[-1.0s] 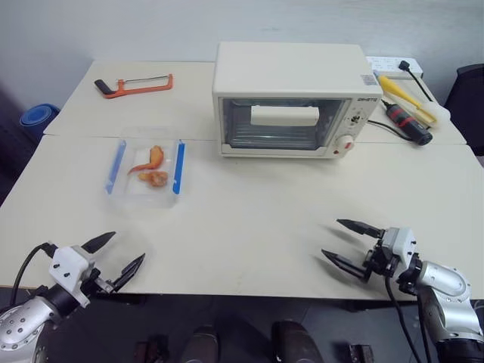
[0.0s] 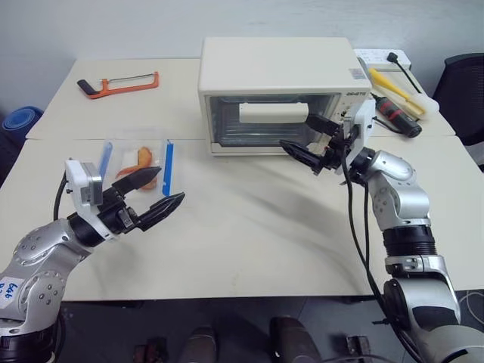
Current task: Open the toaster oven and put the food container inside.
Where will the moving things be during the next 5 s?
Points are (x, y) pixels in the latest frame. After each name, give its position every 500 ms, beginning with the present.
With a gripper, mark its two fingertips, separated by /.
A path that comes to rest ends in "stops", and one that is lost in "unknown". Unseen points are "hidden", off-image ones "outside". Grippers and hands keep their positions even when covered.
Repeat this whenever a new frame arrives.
glass toaster oven door with white handle: (268, 123) (265, 151) (260, 150) (263, 161) (264, 172) (271, 181) stops
clear food container with blue clips: (135, 168) (135, 168) (129, 172) (133, 170) (134, 169) (143, 168) (145, 167) (147, 167) (152, 171) (139, 173) (212, 176)
left gripper: (161, 168)/(185, 194) (164, 157)/(182, 175) (205, 124)/(206, 128) (191, 144)/(199, 152) (163, 163)/(180, 177) (103, 197)/(135, 215) (117, 194)/(138, 207) (130, 191)/(141, 199) (134, 194)/(136, 197) (109, 182)/(110, 185) (174, 163)/(174, 168)
right gripper: (299, 116)/(279, 141) (296, 159)/(284, 195) (290, 158)/(279, 196) (301, 170)/(289, 207) (310, 183)/(297, 221) (310, 194)/(299, 234) (307, 197)/(297, 237) (304, 199)/(294, 240) (302, 200)/(293, 242) (304, 197)/(291, 235) (338, 203)/(320, 238)

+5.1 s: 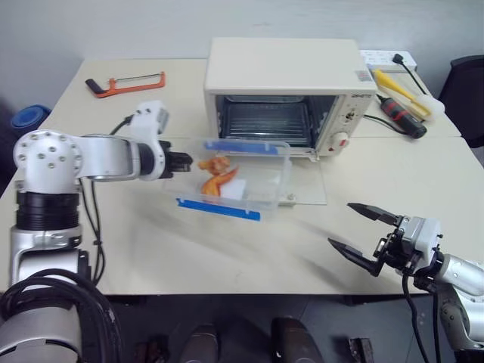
glass toaster oven door with white handle: (269, 181) (268, 181) (271, 181) (267, 181) (271, 181) (269, 181) (267, 181) (265, 181) (265, 174) (268, 138) (268, 123)
clear food container with blue clips: (231, 176) (254, 174) (262, 171) (258, 171) (265, 162) (270, 131) (268, 120) (266, 122) (265, 123) (265, 121) (265, 119)
left gripper: (192, 159)/(191, 164) (223, 149)/(222, 154) (224, 144)/(224, 148) (187, 173)/(186, 176) (226, 193)/(227, 196) (231, 158)/(233, 160) (228, 145)/(231, 152) (198, 165)/(204, 190) (176, 175)/(184, 209) (168, 174)/(180, 204) (163, 175)/(178, 206)
right gripper: (347, 204)/(327, 239) (348, 196)/(323, 230) (337, 199)/(314, 228) (298, 225)/(291, 237) (281, 202)/(280, 205) (293, 162)/(292, 164) (296, 145)/(294, 148) (315, 181)/(314, 183) (316, 191)/(315, 194) (317, 145)/(316, 148) (314, 151)/(313, 154)

